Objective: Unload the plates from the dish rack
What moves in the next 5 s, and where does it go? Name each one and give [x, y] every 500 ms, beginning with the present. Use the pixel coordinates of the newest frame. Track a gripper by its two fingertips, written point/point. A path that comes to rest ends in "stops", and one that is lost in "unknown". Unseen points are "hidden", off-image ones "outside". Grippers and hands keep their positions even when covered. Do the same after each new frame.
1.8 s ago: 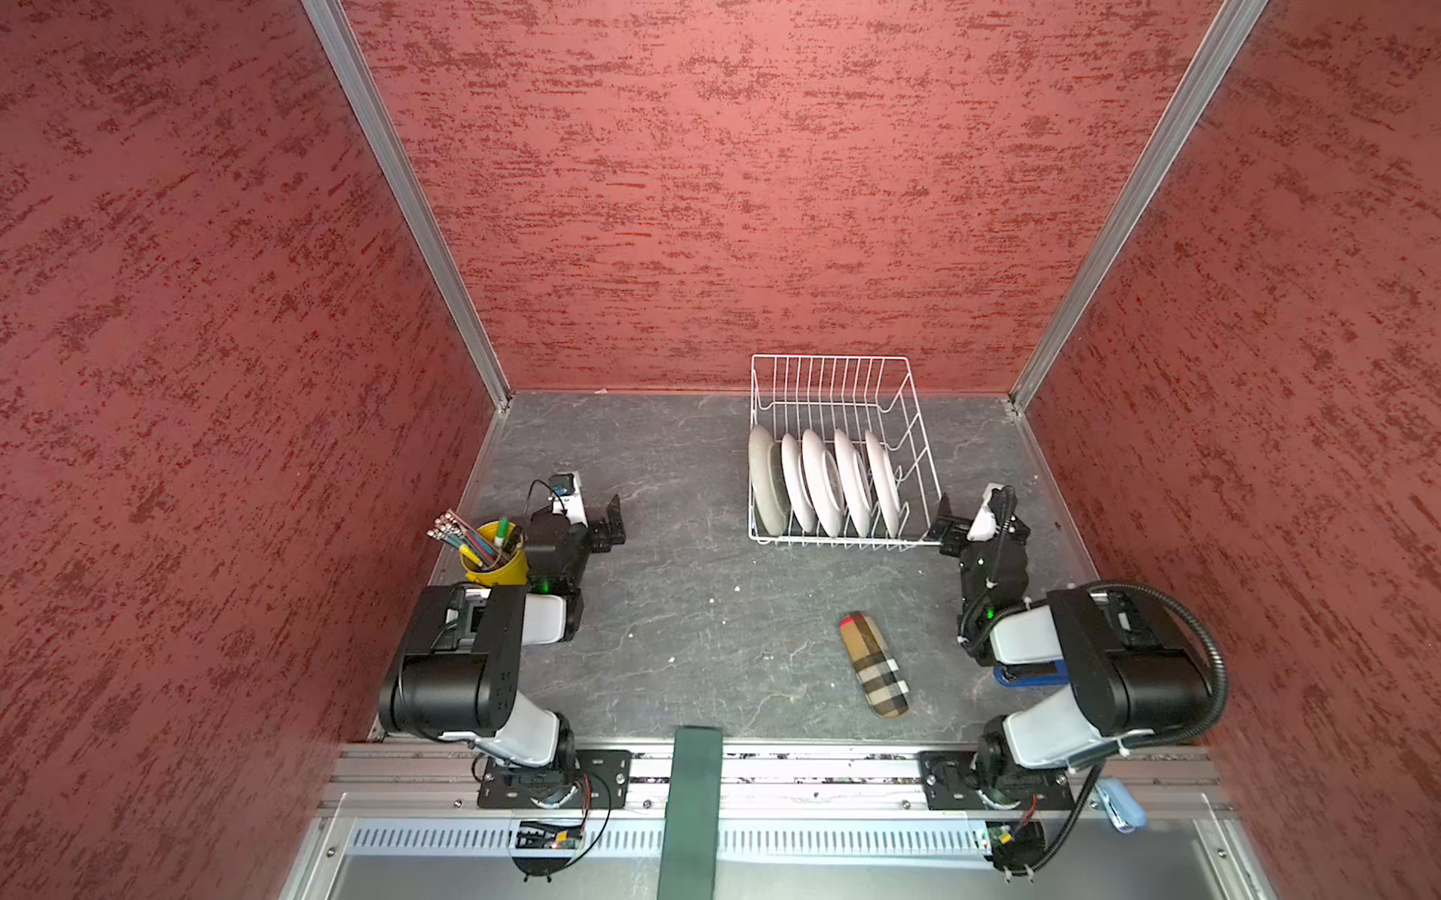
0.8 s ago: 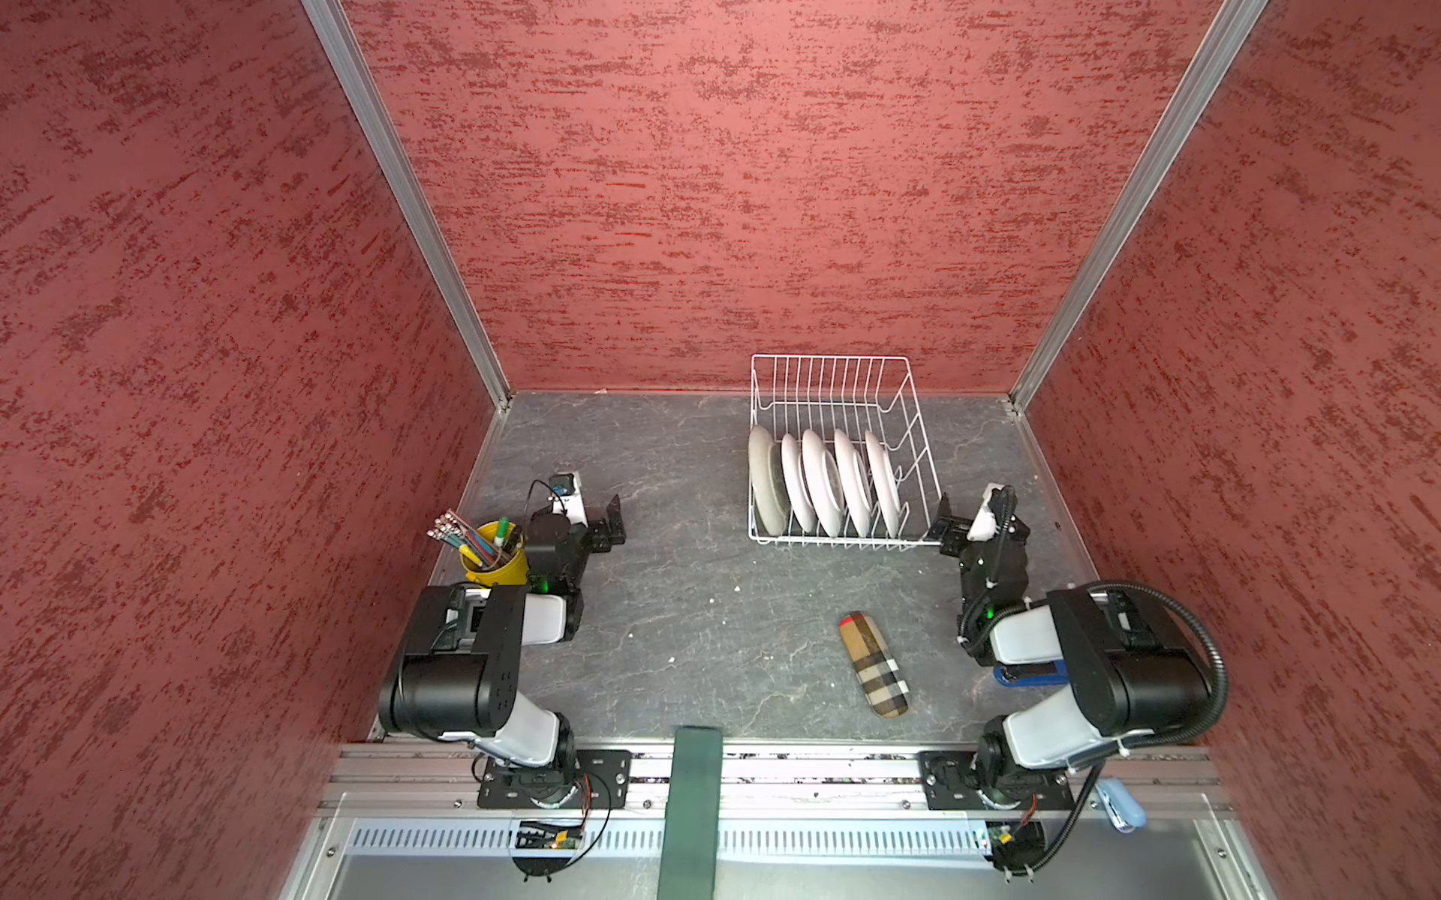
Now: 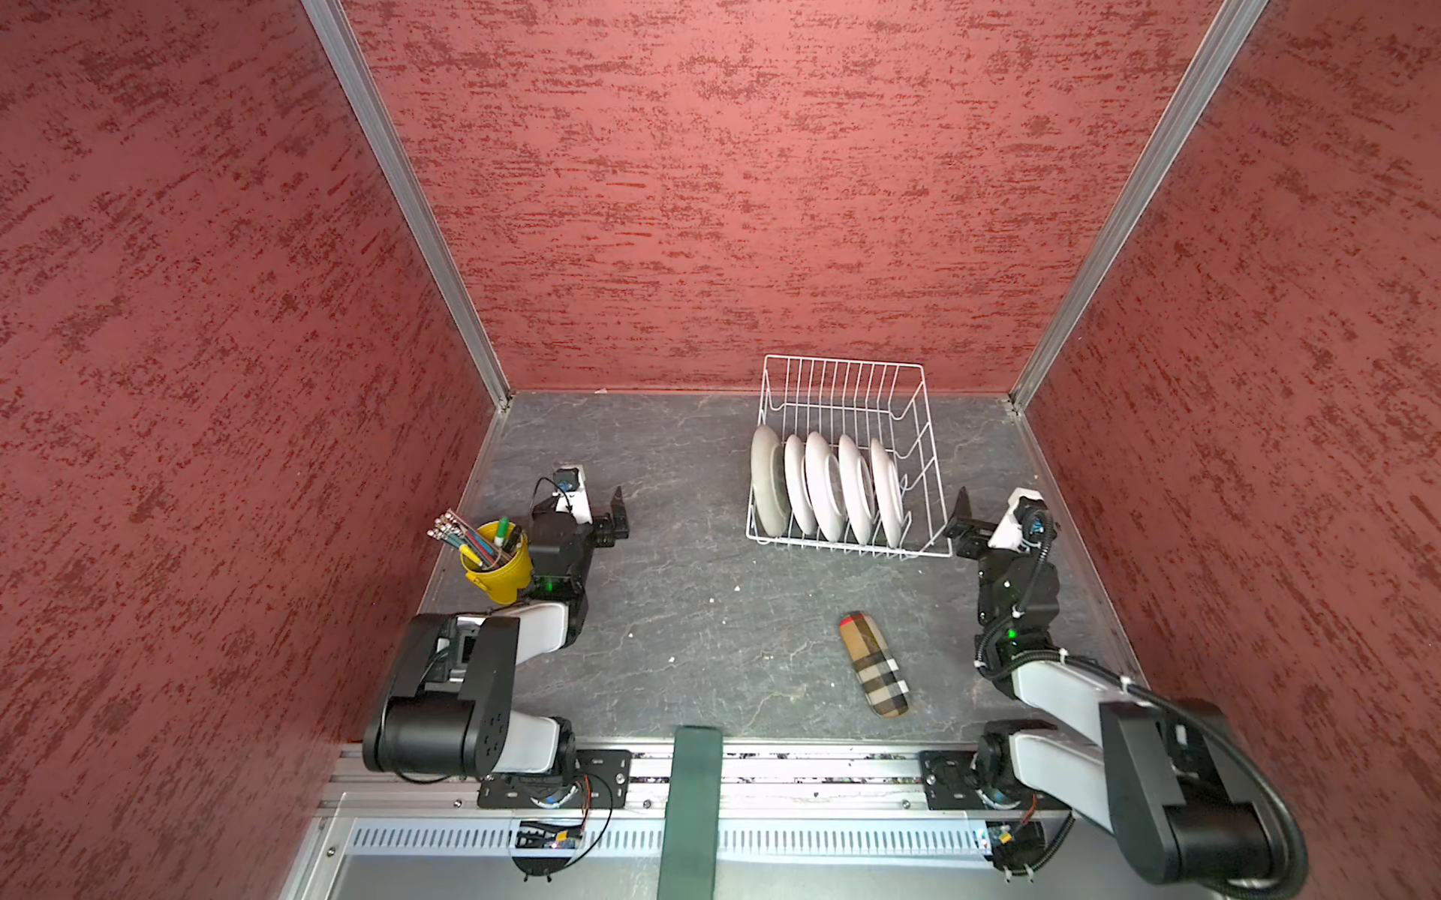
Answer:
robot's left gripper: [563, 493]/[618, 491] [573, 454]/[632, 452] [624, 446]/[677, 443] [648, 464]/[689, 455] [633, 475]/[667, 457] [628, 491]/[657, 470] stops
robot's right gripper: [962, 490]/[1023, 502] [967, 452]/[1026, 470] [932, 460]/[986, 480] [850, 444]/[909, 449] [786, 442]/[840, 435] [737, 456]/[775, 444] [742, 457]/[774, 448] [740, 465]/[767, 456] [749, 469]/[772, 462] [756, 465]/[773, 461] [762, 468]/[773, 465]

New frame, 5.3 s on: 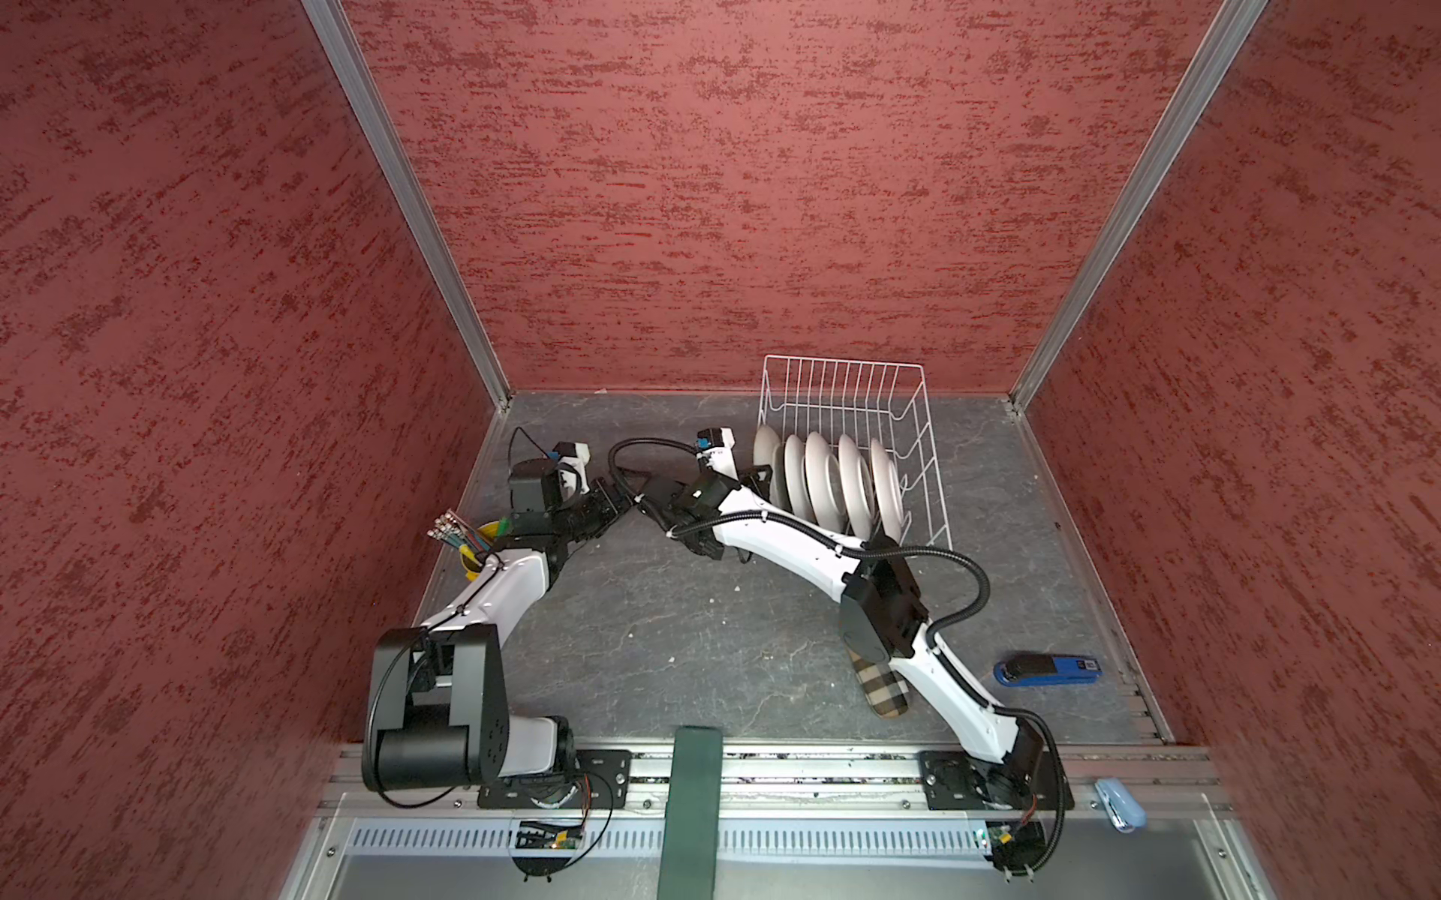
plain beige plate: [768, 481] [770, 479] [769, 478] [768, 476] [766, 472] [762, 466] [757, 460] [760, 455] [787, 431] [813, 416] hidden
robot's left gripper: [625, 500]/[651, 477] [625, 500]/[651, 477] [625, 500]/[651, 476] [625, 500]/[651, 476] [625, 498]/[651, 475] [629, 493]/[655, 473] [637, 491]/[663, 473] [647, 492]/[673, 475] [655, 483]/[681, 469] [664, 465]/[689, 452] [690, 458]/[709, 444]
robot's right gripper: [766, 468]/[771, 467] [767, 464]/[771, 463] [763, 460]/[766, 459] [761, 458]/[764, 457] [761, 454]/[763, 453] [763, 447]/[765, 445] [757, 438]/[760, 437] [754, 441]/[757, 440] [785, 421]/[789, 421] [814, 411]/[819, 412] [814, 403]/[818, 403]

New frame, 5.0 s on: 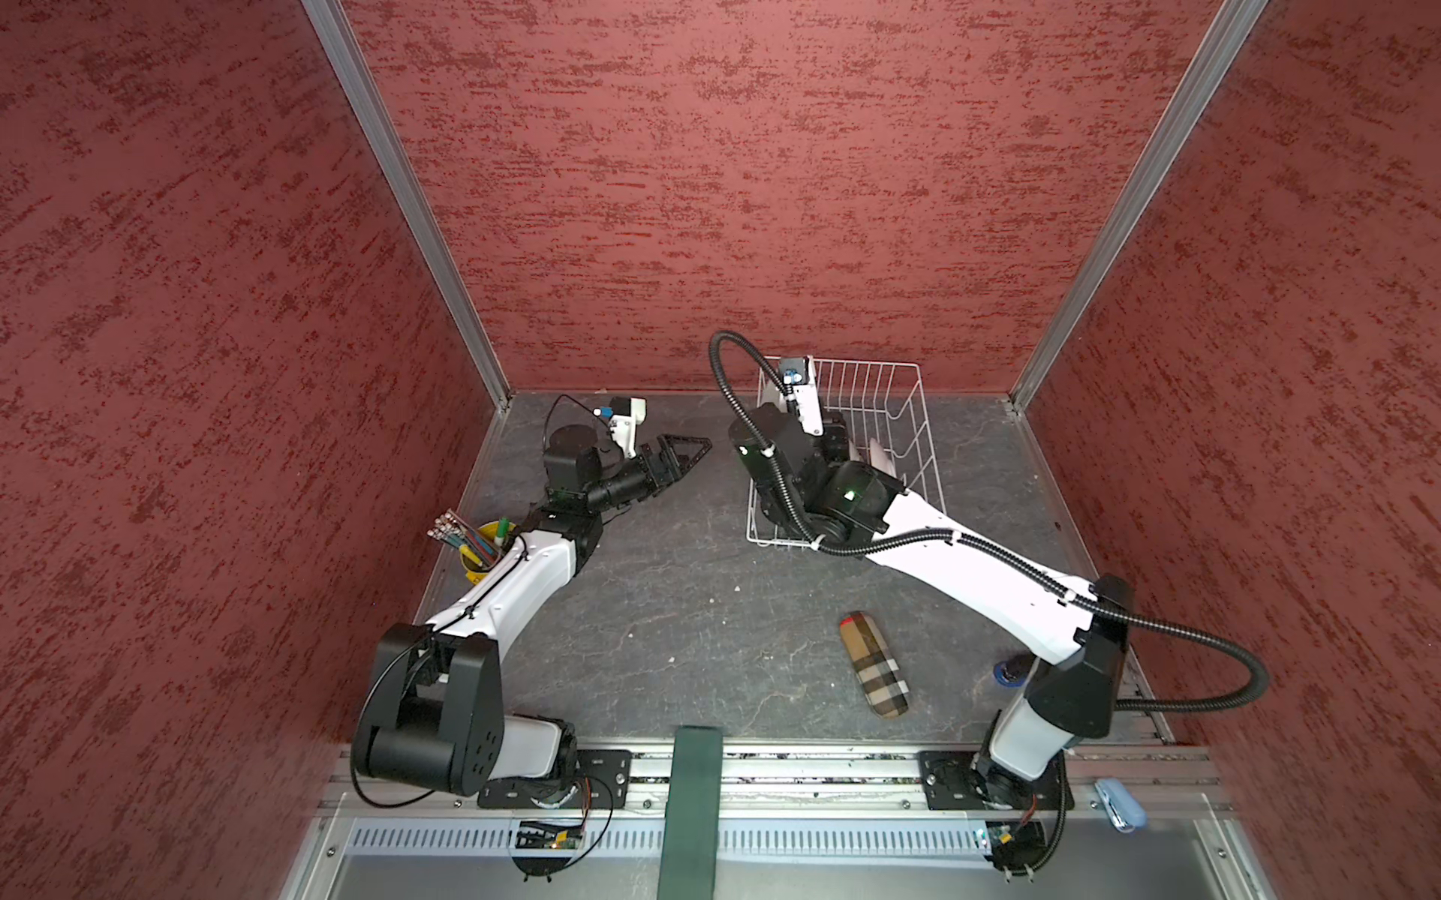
plain beige plate: hidden [797, 407] [755, 436] [737, 443] [730, 442] [711, 451] [659, 467] [636, 473] [620, 475] stops
robot's left gripper: [690, 458]/[709, 444] [684, 445]/[698, 430] [683, 439]/[696, 425] [678, 436]/[683, 431] [677, 434]/[678, 433] [662, 441]/[663, 440] [606, 482]/[608, 480] [589, 495]/[591, 493] [589, 504]/[590, 502] stops
robot's right gripper: [814, 403]/[818, 403] [845, 392]/[849, 393] [808, 417]/[811, 418] [797, 420]/[800, 421] [788, 419]/[791, 420] [779, 398]/[815, 415] [823, 393]/[862, 412] [825, 396]/[865, 416] [836, 400]/[878, 420] [838, 412]/[884, 431] [842, 417]/[889, 436]

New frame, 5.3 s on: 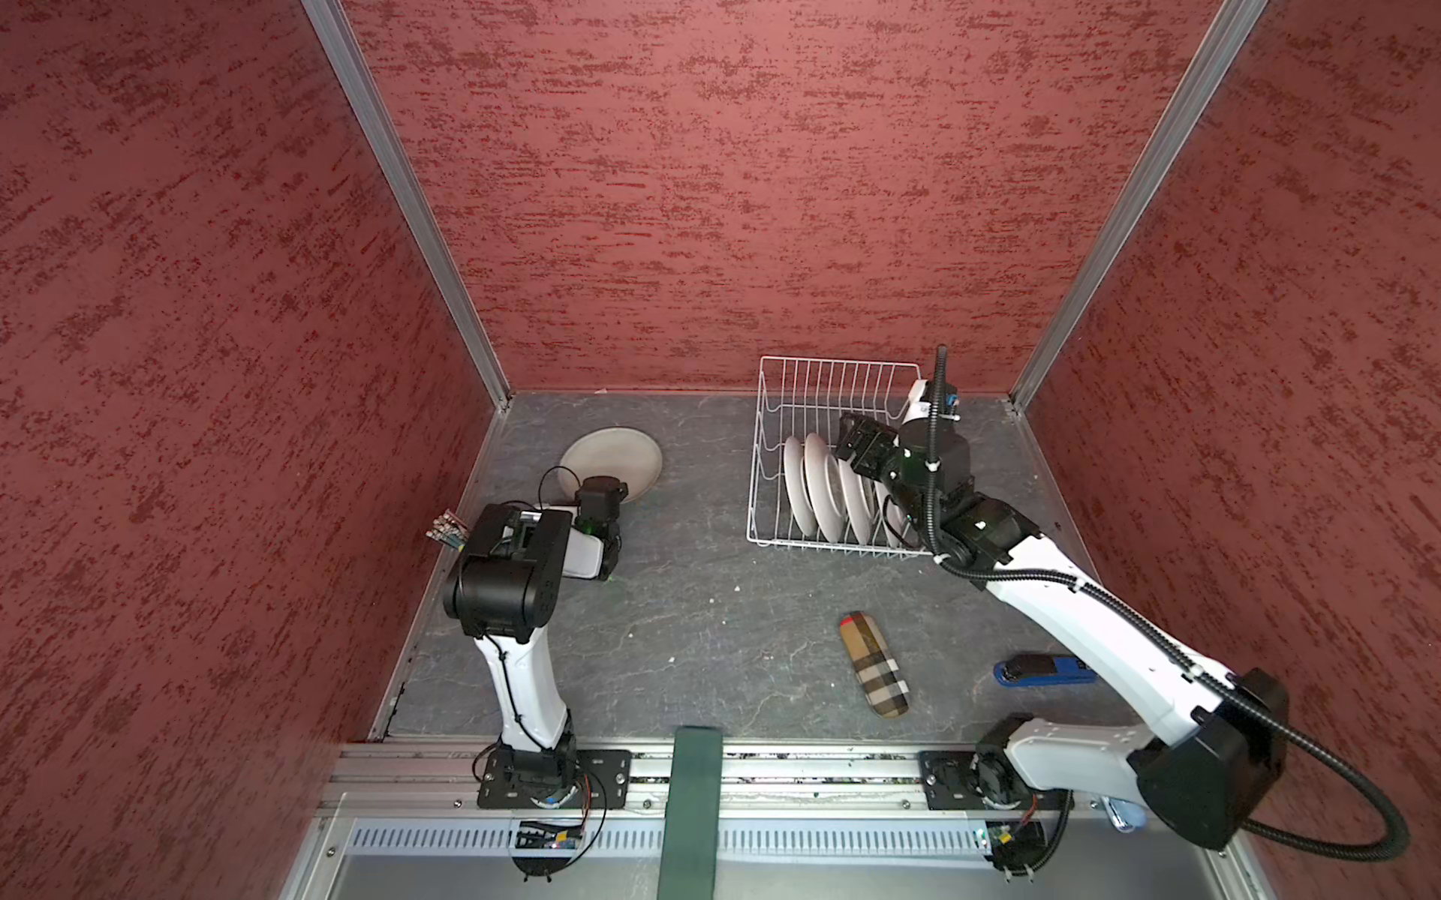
plain beige plate: [610, 466] [623, 467] [636, 469] [648, 470] stops
robot's left gripper: [588, 500]/[588, 498] [592, 495]/[592, 492] [617, 501]/[617, 499] [628, 509]/[629, 482] [635, 520]/[639, 482] [655, 508]/[685, 486] [650, 498]/[677, 482] [669, 503]/[694, 489] stops
robot's right gripper: [845, 417]/[891, 436] [849, 416]/[896, 435] [852, 414]/[899, 433] [858, 414]/[904, 435] [860, 415]/[907, 436] [874, 443]/[930, 457] [869, 455]/[915, 457] [849, 464]/[881, 461] [806, 462]/[830, 459] [801, 461]/[825, 457] [794, 458]/[820, 453]

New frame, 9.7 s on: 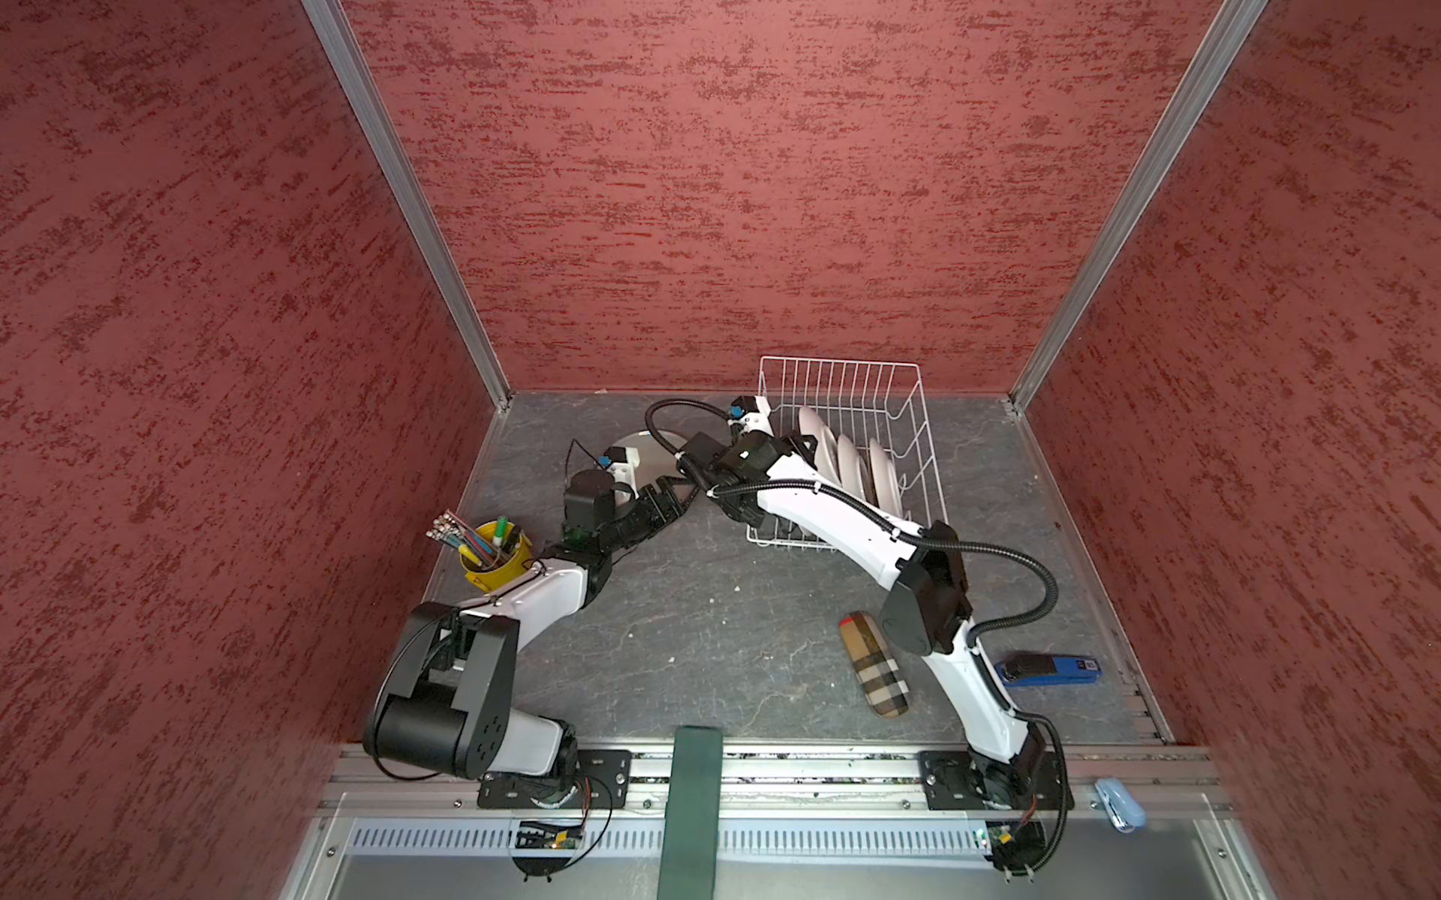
white plate with orange sunburst: [819, 461] [814, 429] [808, 422] [774, 434] [730, 449] [720, 458] [695, 488] [672, 558] [667, 590] stops
robot's left gripper: [676, 500]/[698, 484] [678, 498]/[701, 482] [676, 469]/[692, 454] [681, 455]/[695, 441] [678, 460]/[686, 450] [673, 465]/[674, 464] [641, 488]/[643, 487] [623, 567]/[625, 566] [621, 599]/[622, 598] stops
robot's right gripper: [810, 441]/[812, 439] [814, 413]/[816, 412] [839, 408]/[843, 408] [818, 432]/[821, 433] [779, 440]/[781, 440] [757, 433]/[795, 442] [780, 416]/[823, 427] [791, 429]/[836, 440] [794, 432]/[840, 442] stops

